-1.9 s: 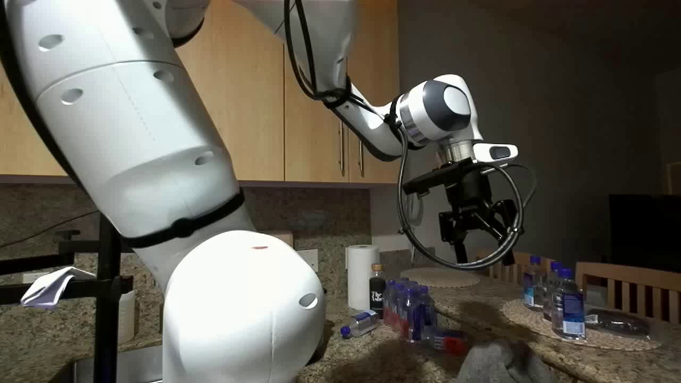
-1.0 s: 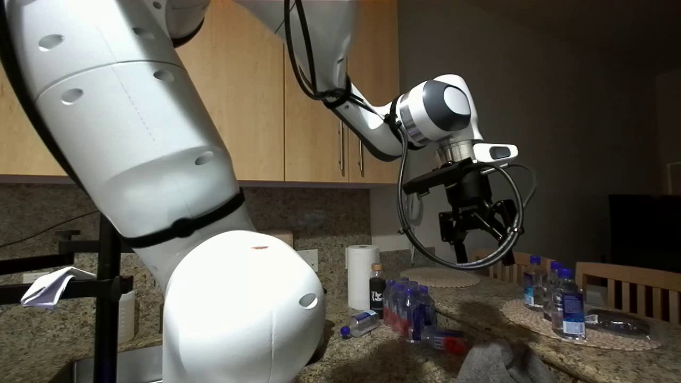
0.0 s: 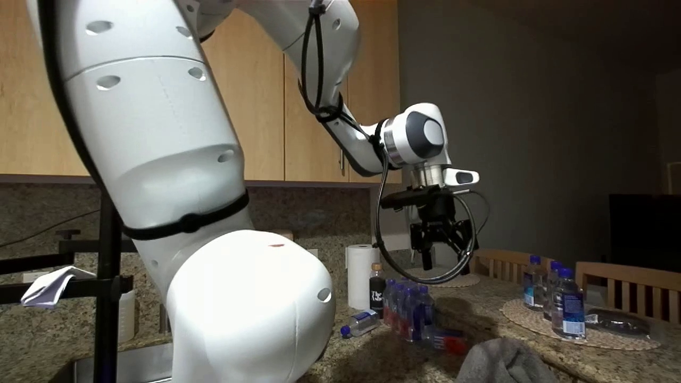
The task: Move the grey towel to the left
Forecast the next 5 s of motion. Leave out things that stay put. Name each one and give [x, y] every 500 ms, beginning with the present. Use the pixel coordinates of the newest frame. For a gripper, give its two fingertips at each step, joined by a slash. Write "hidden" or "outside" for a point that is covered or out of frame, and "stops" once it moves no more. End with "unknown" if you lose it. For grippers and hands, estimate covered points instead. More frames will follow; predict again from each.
gripper: [464, 275]/[431, 271] [460, 295]/[432, 287] [491, 314]/[463, 305] [503, 325]/[476, 316] [504, 341]/[479, 330] [499, 357]/[475, 345] [492, 364]/[478, 356] [485, 364]/[484, 363] [489, 361]/[482, 357] [501, 356]/[481, 344] [505, 372]/[480, 356]

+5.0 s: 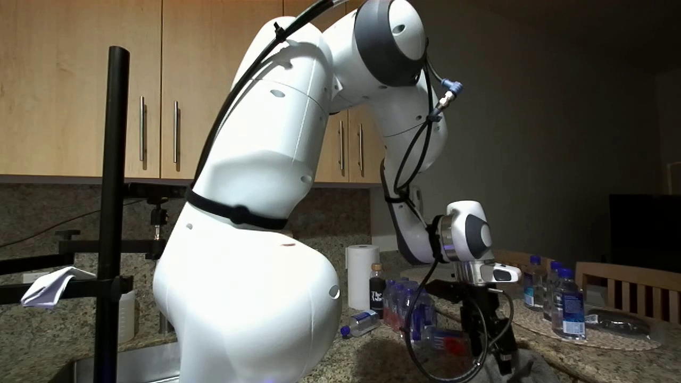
grey towel: [510, 372] [510, 373] [509, 372] [507, 366] [500, 347] [480, 320] [449, 308] [413, 309] [381, 315] [370, 322] [374, 327]
gripper: [505, 372]/[480, 356] [503, 373]/[485, 362] [497, 370]/[491, 366] [496, 355]/[493, 354] [486, 321]/[483, 320] [473, 287]/[470, 286] [443, 273]/[440, 272] [408, 273]/[405, 272] [373, 277]/[370, 276] [354, 286]/[352, 285] [364, 299]/[362, 298]

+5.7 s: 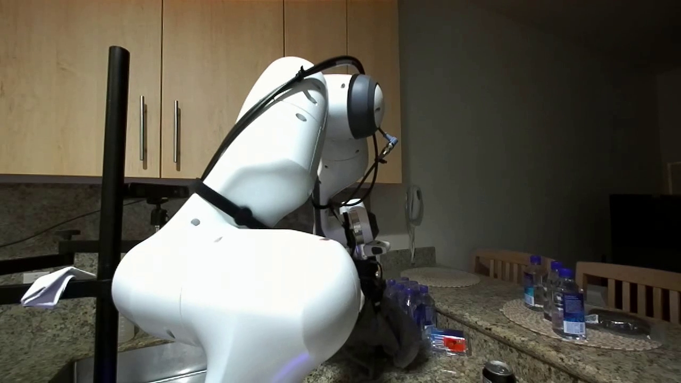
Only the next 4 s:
grey towel: [379, 335] [389, 345] [392, 353] stops
gripper: [378, 312]/[376, 311] [389, 321]/[387, 320] [384, 335]/[379, 331] [386, 332]/[378, 325] [376, 326]/[369, 320] [368, 311]/[358, 307] [373, 285]/[359, 281] [383, 271]/[366, 267] [383, 261]/[365, 258]

